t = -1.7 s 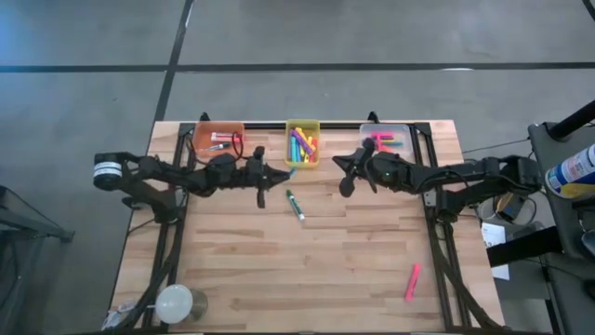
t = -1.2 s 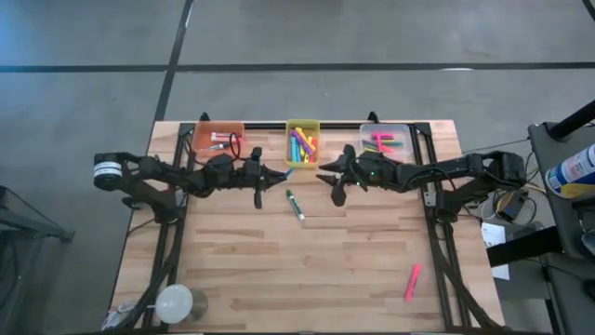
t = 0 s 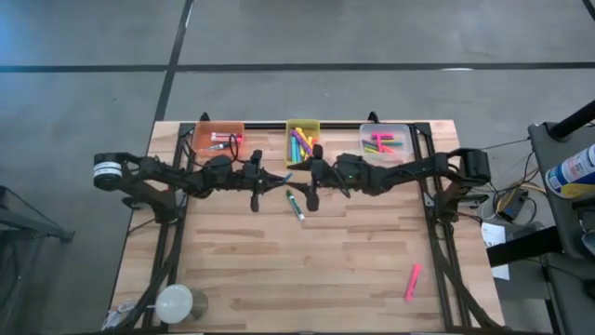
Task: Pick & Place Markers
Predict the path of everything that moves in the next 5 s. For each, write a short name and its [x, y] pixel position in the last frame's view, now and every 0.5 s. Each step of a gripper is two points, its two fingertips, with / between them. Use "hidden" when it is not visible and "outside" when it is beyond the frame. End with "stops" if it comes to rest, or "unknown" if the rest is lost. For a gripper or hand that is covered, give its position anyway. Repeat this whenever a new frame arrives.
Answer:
blue pen: [281, 181] [279, 179] [278, 178] [283, 174] [308, 165] hidden hidden hidden hidden hidden hidden
robot's left gripper: [285, 180]/[285, 181] [285, 180]/[285, 182] [284, 176]/[285, 180] [280, 171]/[281, 176] [270, 164]/[270, 169] [268, 162]/[269, 167] stops
robot's right gripper: [286, 181]/[288, 168] [282, 180]/[283, 173] [283, 178]/[283, 175] [286, 175]/[286, 173] [306, 157]/[307, 155] [354, 138]/[356, 136] [368, 135]/[371, 134] [367, 136]/[373, 134] [366, 137]/[367, 136] [347, 143]/[347, 143] [345, 145]/[345, 145]

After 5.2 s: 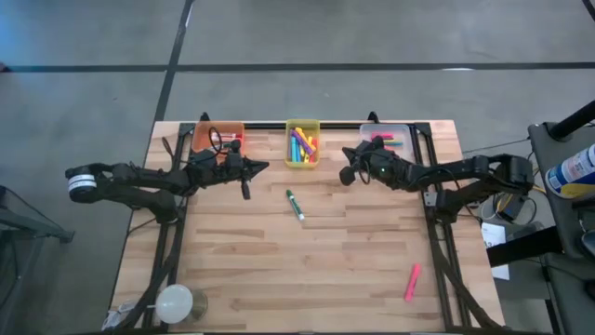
pink highlighter: [412, 282] [412, 282] hidden hidden hidden [398, 274] [390, 264] [353, 217] [317, 149] [305, 140] [296, 133]
robot's right gripper: [342, 149]/[342, 149] [347, 184]/[347, 184] [375, 235]/[376, 234] [399, 276]/[408, 272] [404, 291]/[414, 288] [406, 287]/[413, 285] [397, 278]/[400, 276] [359, 232]/[362, 229] [317, 158]/[319, 157] [304, 146]/[307, 145] [301, 146]/[304, 145]

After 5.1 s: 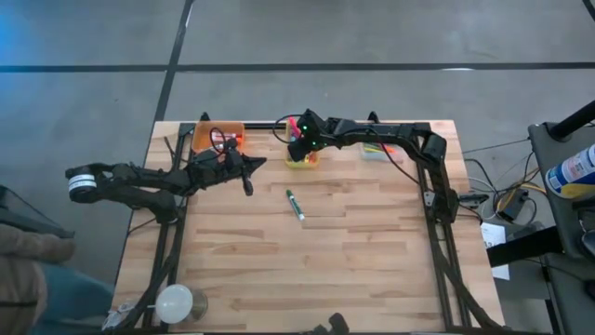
green and white marker: [295, 205] [295, 205] [295, 205] hidden [297, 204] [298, 202] [290, 192] [278, 179] [272, 177] [272, 182] [272, 199]
robot's left gripper: [266, 159]/[266, 159] [266, 159]/[266, 159] [265, 160]/[265, 160] [262, 161]/[262, 161] [261, 160]/[261, 160] [261, 160]/[261, 160] [263, 164]/[263, 166] [267, 177]/[267, 184] stops
robot's right gripper: [301, 146]/[304, 144] [300, 147]/[305, 143] [294, 168]/[295, 167] [295, 198]/[298, 193] [295, 211]/[300, 205] [301, 212]/[305, 208] [293, 203]/[295, 201] [284, 184]/[285, 181] [276, 188]/[276, 185] [275, 194]/[276, 190] [275, 203]/[276, 199]

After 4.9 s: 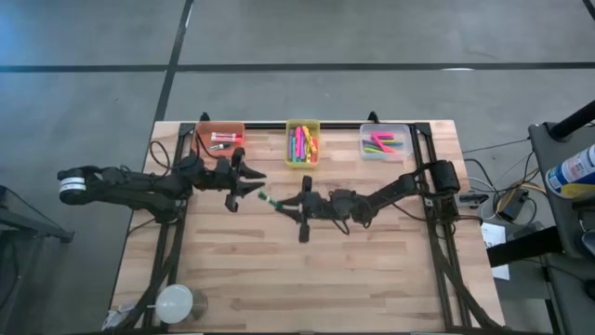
green and white marker: [271, 201] [272, 193] [272, 195] [271, 194] [269, 188] [260, 162] hidden hidden hidden hidden [221, 142]
robot's left gripper: [266, 174]/[265, 181] [266, 183]/[264, 191] [265, 187]/[262, 195] [268, 184]/[266, 192] [268, 185]/[267, 189] [270, 165]/[271, 168] [259, 150]/[261, 153] [232, 137]/[233, 139] [222, 132]/[225, 136] [227, 135]/[231, 140] [269, 169]/[269, 170]
robot's right gripper: [275, 204]/[276, 200] [276, 199]/[276, 196] [275, 200]/[276, 196] [274, 200]/[275, 196] [274, 201]/[275, 194] [276, 197]/[279, 189] [278, 196]/[280, 192] [279, 194]/[280, 192] [280, 195]/[280, 193] [280, 195]/[281, 193] [291, 204]/[292, 201]

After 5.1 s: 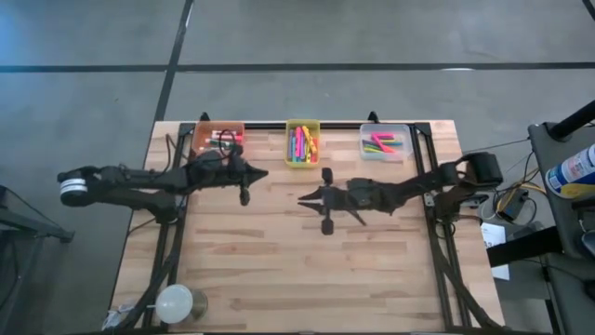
robot's left gripper: [268, 172]/[268, 172] [264, 180]/[264, 180] [261, 181]/[261, 181] [253, 181]/[253, 181] [246, 183]/[246, 183] [240, 181]/[240, 181] [237, 180]/[237, 180] [236, 181]/[236, 181] [234, 182]/[234, 182] [234, 177]/[234, 177] [232, 171]/[232, 171]
robot's right gripper: [297, 203]/[297, 200] [312, 203]/[311, 200] [312, 204]/[312, 201] [312, 204]/[311, 201] [312, 204]/[312, 202] [332, 193]/[332, 190] [359, 190]/[359, 188] [362, 188]/[362, 186] [370, 186]/[370, 184] [379, 186]/[379, 184] [380, 176]/[381, 174]

